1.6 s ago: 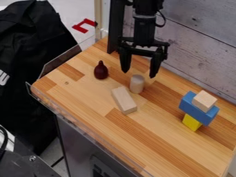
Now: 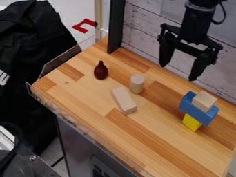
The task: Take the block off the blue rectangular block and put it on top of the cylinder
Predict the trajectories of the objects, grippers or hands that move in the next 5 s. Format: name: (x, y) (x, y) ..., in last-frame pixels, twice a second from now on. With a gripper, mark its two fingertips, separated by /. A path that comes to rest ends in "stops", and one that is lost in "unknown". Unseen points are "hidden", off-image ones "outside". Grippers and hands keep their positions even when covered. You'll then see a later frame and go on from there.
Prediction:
small wooden block: (204, 101) (204, 101) (204, 101) (204, 101) (204, 101) (204, 101) (204, 101) (201, 90) (199, 78) (177, 64) (149, 59)
black robot gripper: (162, 67)/(191, 81) (178, 71)/(207, 89) (185, 81)/(215, 100) (187, 86)/(217, 105) (188, 90)/(217, 109) (187, 97)/(216, 115) (189, 99)/(217, 118) (187, 89)/(212, 104) (185, 79)/(208, 90) (164, 66)/(185, 75) (138, 61)/(156, 69)

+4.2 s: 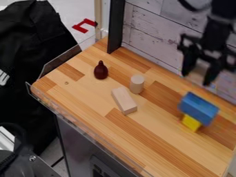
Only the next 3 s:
small wooden block: (198, 74) (163, 57) (142, 64) (135, 69) (135, 72) (136, 74) (137, 76)
black robot gripper: (184, 75)/(206, 85) (151, 60)/(170, 68) (132, 66)/(150, 74) (125, 72)/(142, 79) (125, 74)/(143, 82) (125, 76)/(145, 84) (126, 77)/(146, 85)

